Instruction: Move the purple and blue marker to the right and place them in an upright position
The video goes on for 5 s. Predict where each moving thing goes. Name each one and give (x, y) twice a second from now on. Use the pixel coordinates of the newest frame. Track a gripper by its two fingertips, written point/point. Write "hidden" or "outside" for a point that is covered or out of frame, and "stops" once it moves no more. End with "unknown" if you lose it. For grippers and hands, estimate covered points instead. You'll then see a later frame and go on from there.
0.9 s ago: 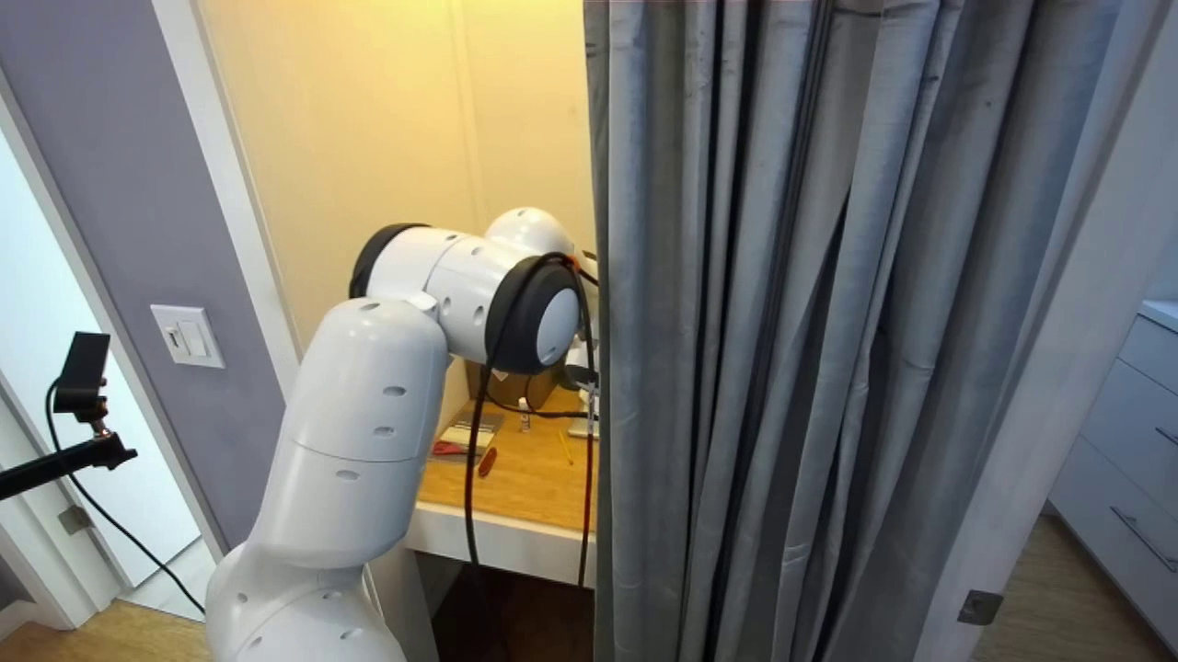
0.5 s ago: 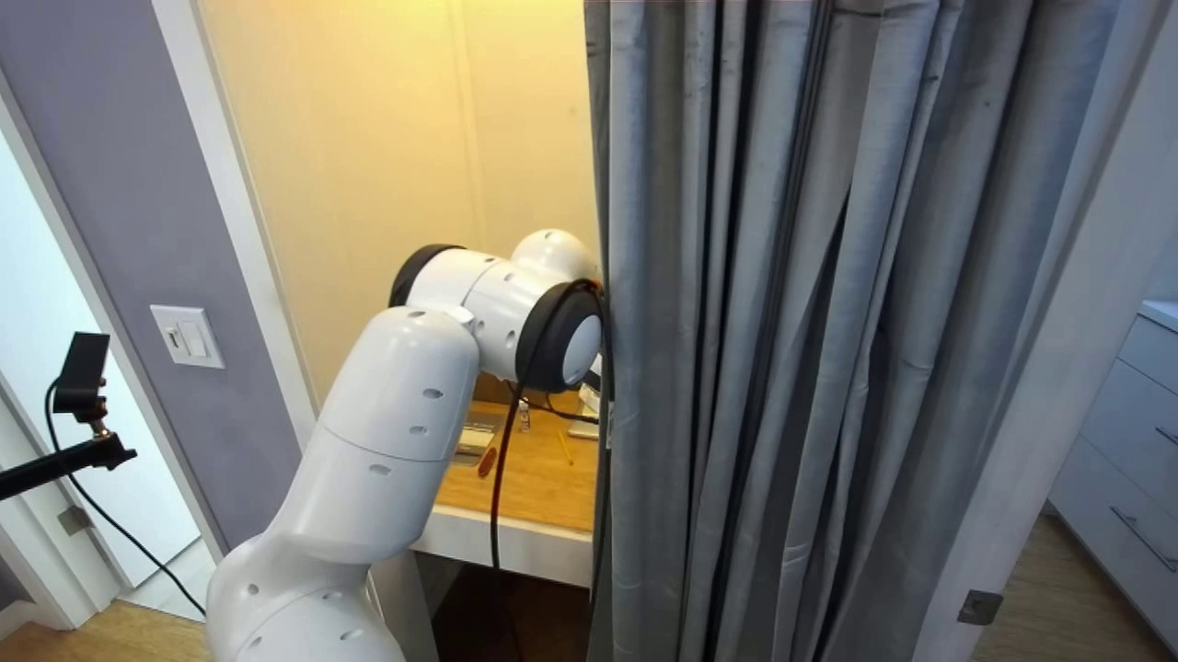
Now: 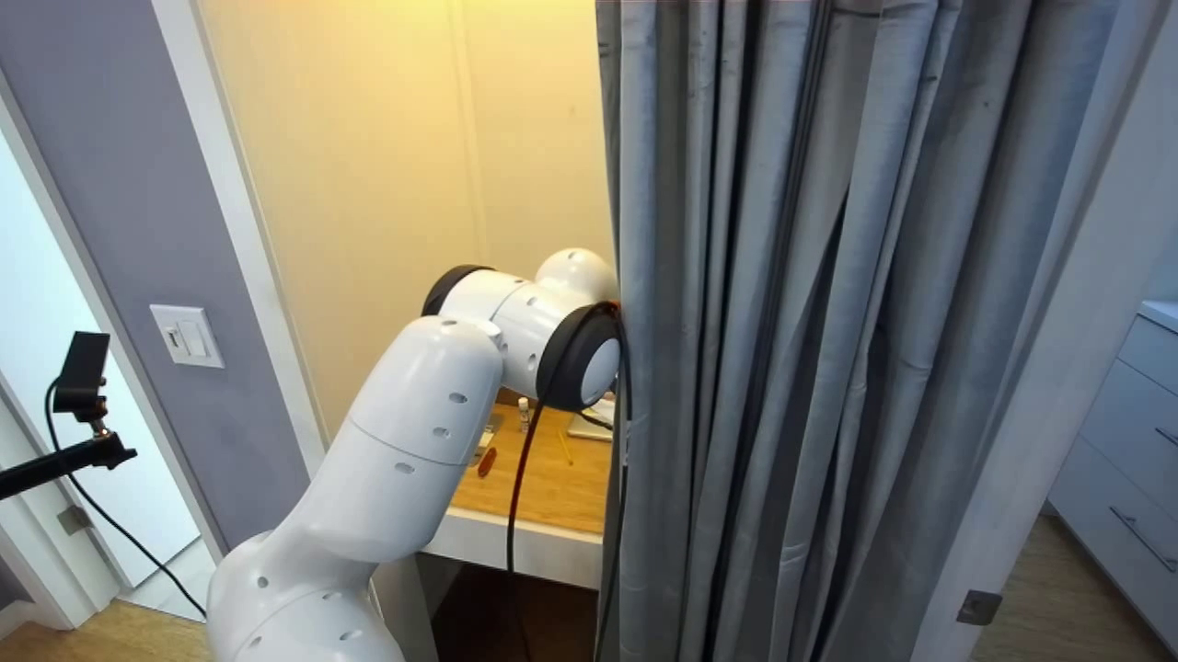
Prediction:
gripper: (677, 420)/(669, 418) (676, 421)/(669, 419) (674, 427)/(667, 425) (679, 426)/(672, 424) (678, 432)/(671, 431) (680, 431)/(672, 430) (679, 433)/(671, 432) (682, 434)/(670, 433) (684, 436)/(668, 434) (684, 436)/(668, 434) (689, 453)/(656, 450)

